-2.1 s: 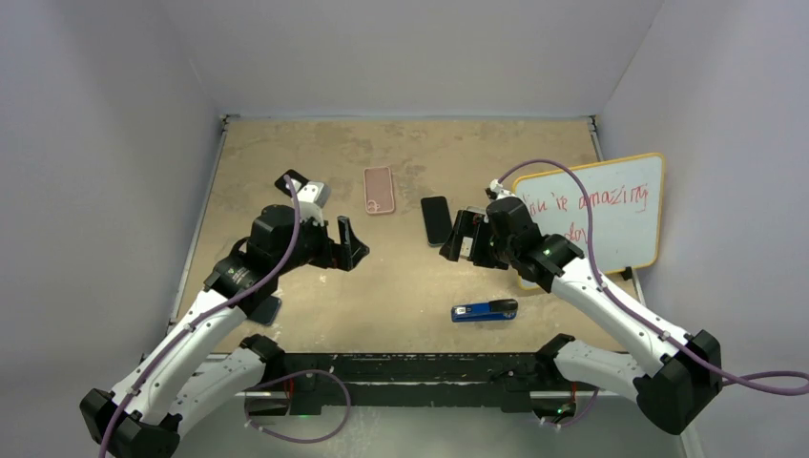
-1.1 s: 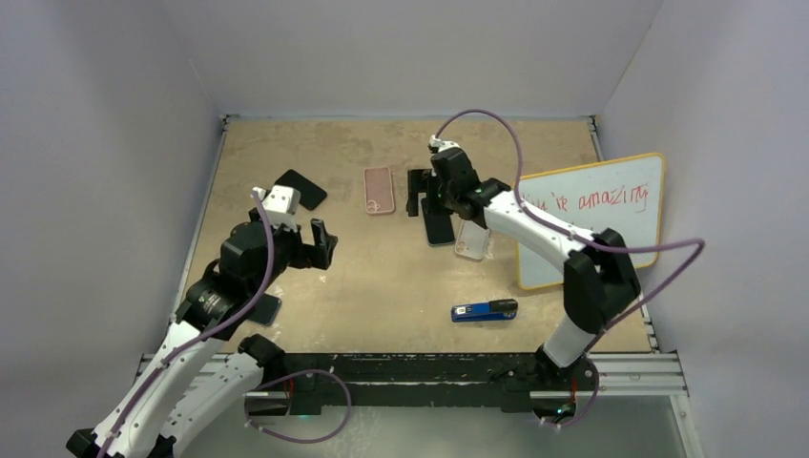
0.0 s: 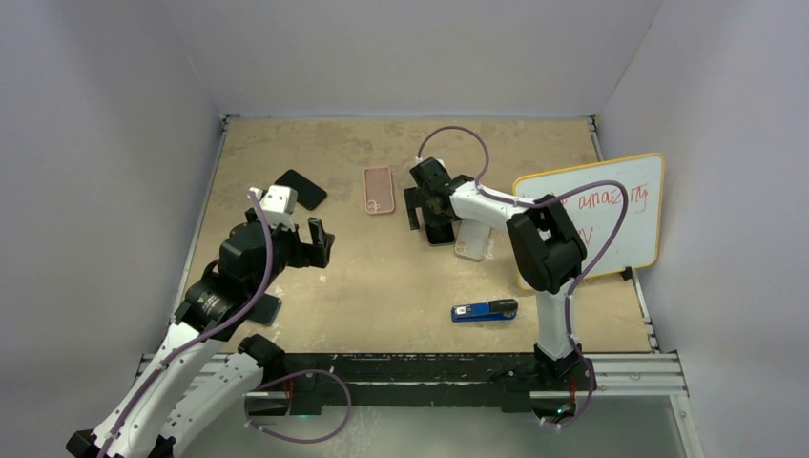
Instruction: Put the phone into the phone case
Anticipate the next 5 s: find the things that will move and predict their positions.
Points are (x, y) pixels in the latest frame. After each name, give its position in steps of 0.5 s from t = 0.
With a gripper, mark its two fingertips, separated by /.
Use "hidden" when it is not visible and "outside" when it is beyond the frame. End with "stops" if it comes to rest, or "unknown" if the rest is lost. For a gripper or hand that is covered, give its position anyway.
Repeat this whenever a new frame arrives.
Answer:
black phone: (437, 220) (437, 220) (437, 220) (433, 246) (433, 253) (430, 256) (433, 259) (435, 263) (430, 264) (419, 267) (386, 268)
pink phone case: (379, 190) (379, 190) (379, 190) (379, 190) (379, 190) (378, 191) (374, 202) (373, 241) (378, 267) (388, 272) (388, 272)
robot's left gripper: (293, 228)/(333, 235) (293, 228)/(332, 235) (298, 233)/(335, 236) (326, 207)/(350, 203) (352, 201)/(365, 197) (359, 198)/(367, 196) (357, 206)/(358, 206) (356, 250)/(358, 250) (374, 284)/(379, 282) (338, 249)/(365, 235) (322, 235)/(350, 226)
robot's right gripper: (420, 225)/(452, 218) (421, 224)/(452, 218) (423, 224)/(447, 219) (420, 250)/(444, 245) (421, 256)/(445, 253) (417, 257)/(441, 254) (420, 259)/(444, 257) (422, 263)/(446, 262) (421, 262)/(445, 262) (407, 268)/(430, 268) (374, 268)/(398, 268)

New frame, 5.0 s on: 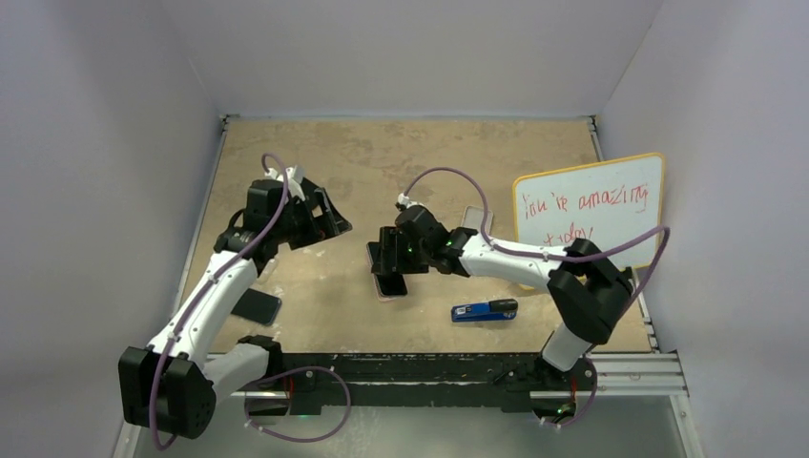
robot's left gripper: (322, 235)/(350, 225) (327, 254)/(351, 246) (332, 258)/(354, 251) (335, 265)/(356, 258) (337, 266)/(357, 259) (345, 275)/(358, 269) (358, 276)/(367, 272) (368, 276)/(374, 273) (375, 274)/(376, 273) (367, 269)/(376, 265) (368, 261)/(373, 259)
robot's right gripper: (375, 269)/(399, 268) (370, 273)/(393, 272) (374, 270)/(398, 268) (372, 269)/(396, 265) (370, 267)/(398, 263) (388, 263)/(406, 261) (387, 268)/(402, 267) (394, 269)/(409, 268) (392, 269)/(403, 269) (391, 275)/(402, 275) (393, 267)/(404, 267)

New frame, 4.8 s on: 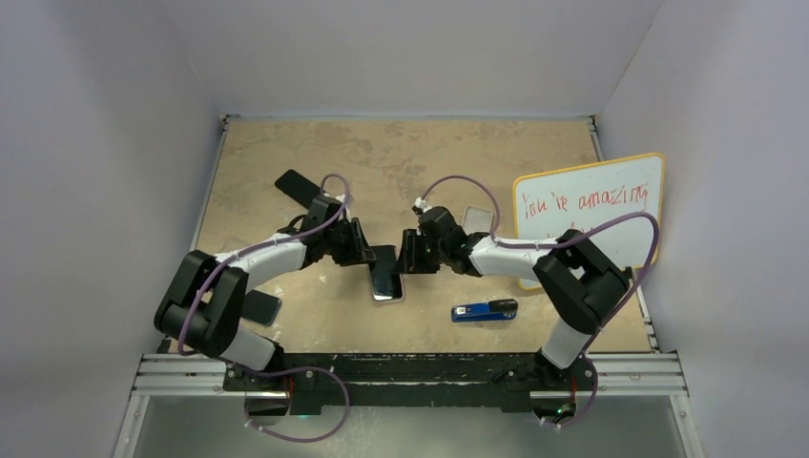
black phone: (386, 273) (387, 271) (387, 271) (387, 271) (383, 270) (382, 269) (381, 269) (376, 268) (374, 268) (380, 257) (387, 238)
pink phone case: (386, 275) (387, 272) (387, 272) (387, 272) (383, 271) (382, 271) (381, 271) (378, 270) (377, 269) (382, 258) (388, 238)
robot's left gripper: (368, 259)/(374, 257) (374, 257)/(376, 256) (371, 265)/(379, 264) (367, 278)/(372, 276) (363, 285)/(365, 284) (361, 277)/(366, 275) (366, 278)/(368, 277) (362, 279)/(364, 278) (362, 280)/(364, 278) (361, 281)/(366, 277) (356, 236)/(370, 232)
robot's right gripper: (395, 270)/(406, 270) (390, 266)/(401, 266) (387, 266)/(402, 265) (384, 275)/(403, 276) (378, 267)/(396, 274) (381, 262)/(400, 268) (380, 270)/(400, 275) (369, 267)/(383, 275) (378, 273)/(384, 275) (380, 272)/(382, 273) (394, 241)/(395, 241)

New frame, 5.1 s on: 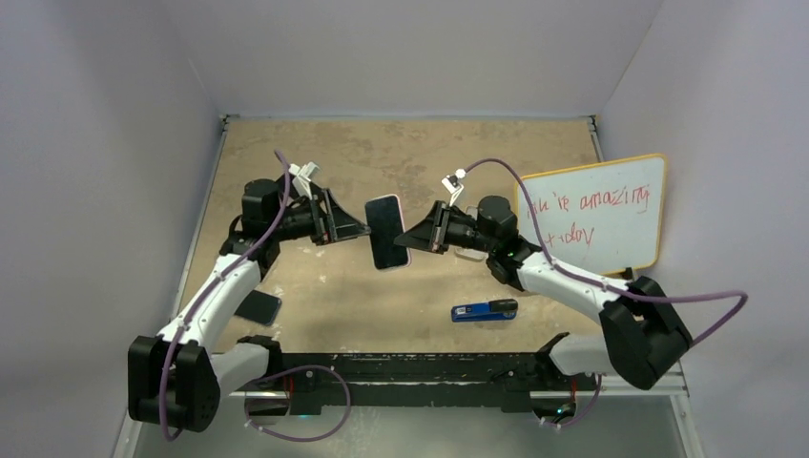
black phone: (388, 232) (386, 232) (379, 244) (378, 246) (375, 235) (376, 215) (378, 219) (377, 217) (380, 216) (382, 216) (386, 221)
pink phone case: (388, 232) (386, 232) (379, 243) (378, 245) (375, 235) (376, 214) (378, 219) (377, 217) (380, 216) (382, 216) (386, 221)
robot's left gripper: (357, 232)/(370, 228) (365, 220)/(365, 221) (364, 218)/(360, 218) (362, 220)/(362, 219) (362, 221)/(362, 217) (370, 236)/(369, 234) stops
robot's right gripper: (395, 239)/(397, 240) (397, 239)/(397, 239) (390, 251)/(390, 251) (389, 253)/(389, 253) (387, 241)/(387, 242) (384, 224)/(384, 224) (379, 219)/(382, 220) (380, 212)/(380, 213) (380, 212)/(382, 213) (386, 217)/(386, 217) (387, 218)/(387, 218)

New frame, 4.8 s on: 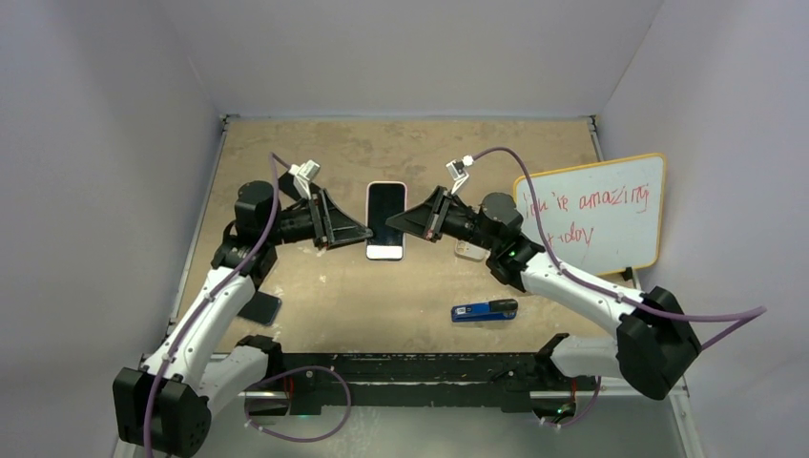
black phone: (386, 220) (388, 224) (389, 234) (386, 241) (385, 235) (386, 226) (385, 229) (382, 251) (383, 234) (380, 222) (379, 223)
pink phone case: (386, 220) (388, 224) (389, 234) (386, 241) (385, 235) (386, 226) (385, 229) (382, 252) (383, 235) (380, 223) (379, 223)
robot's left gripper: (367, 235)/(371, 231) (374, 245)/(375, 245) (365, 245)/(374, 241) (373, 227)/(375, 225) (373, 223)/(373, 221) (371, 207)/(371, 205) (369, 213)/(370, 212) (373, 235)/(375, 233) (377, 213)/(380, 212) (368, 205)/(376, 203) (340, 199)/(366, 196)
robot's right gripper: (388, 220)/(389, 220) (389, 223)/(389, 223) (391, 234)/(392, 234) (385, 244)/(386, 244) (385, 250)/(389, 252) (386, 255)/(387, 258) (388, 257)/(389, 260) (401, 258)/(419, 267) (415, 260)/(440, 264) (425, 262)/(453, 264) (421, 259)/(448, 262)

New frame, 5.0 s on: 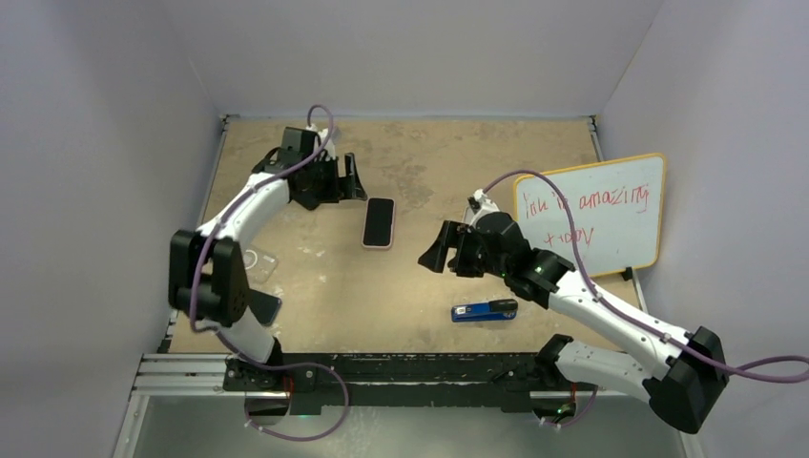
whitish translucent phone case: (474, 235) (474, 235) (474, 235) (473, 235) (446, 254) (419, 274) (412, 280) stops
robot's left gripper: (340, 199)/(366, 197) (320, 241)/(350, 240) (318, 241)/(349, 241) (317, 241)/(348, 241) (315, 241)/(347, 240) (309, 240)/(343, 239) (289, 243)/(326, 236) (278, 240)/(311, 222) (284, 201)/(309, 178) (293, 202)/(315, 180) (291, 203)/(312, 182)
robot's right gripper: (421, 259)/(448, 262) (426, 232)/(447, 233) (443, 241)/(461, 242) (448, 245)/(457, 246) (433, 266)/(433, 266) (403, 302)/(403, 302) (385, 305)/(405, 298) (381, 300)/(416, 289) (396, 296)/(430, 285) stops

